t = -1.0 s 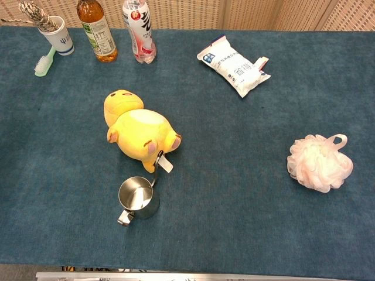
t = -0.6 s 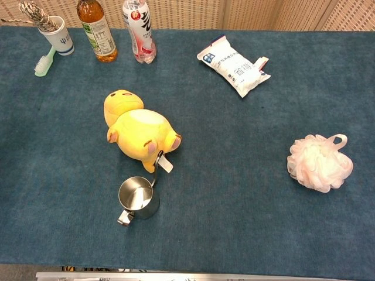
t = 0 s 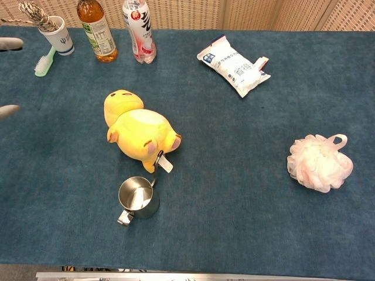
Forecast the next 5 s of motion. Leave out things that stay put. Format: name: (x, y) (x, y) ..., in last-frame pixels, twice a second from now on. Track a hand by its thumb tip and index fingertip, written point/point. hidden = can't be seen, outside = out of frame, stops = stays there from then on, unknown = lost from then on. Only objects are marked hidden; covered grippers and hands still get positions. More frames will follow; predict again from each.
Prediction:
five-fingered robot hand: (18, 108)/(22, 43) (71, 112)/(98, 60) (115, 119)/(144, 84) (148, 133)/(173, 101) (159, 147)/(180, 117) (154, 157)/(174, 126) (164, 144)/(186, 112) (165, 144)/(184, 113) (153, 153)/(173, 121) (154, 153)/(175, 120) (173, 146)/(191, 113)

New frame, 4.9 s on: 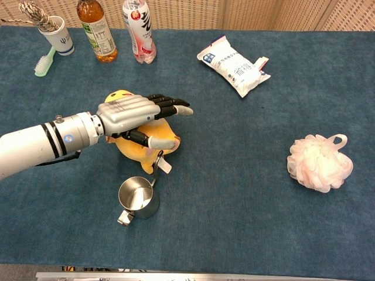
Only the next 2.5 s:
five-fingered robot hand: (174, 145)/(192, 112) (166, 149)/(183, 117) (150, 149)/(167, 114) (123, 137)/(142, 90) (63, 124)/(72, 60) outside

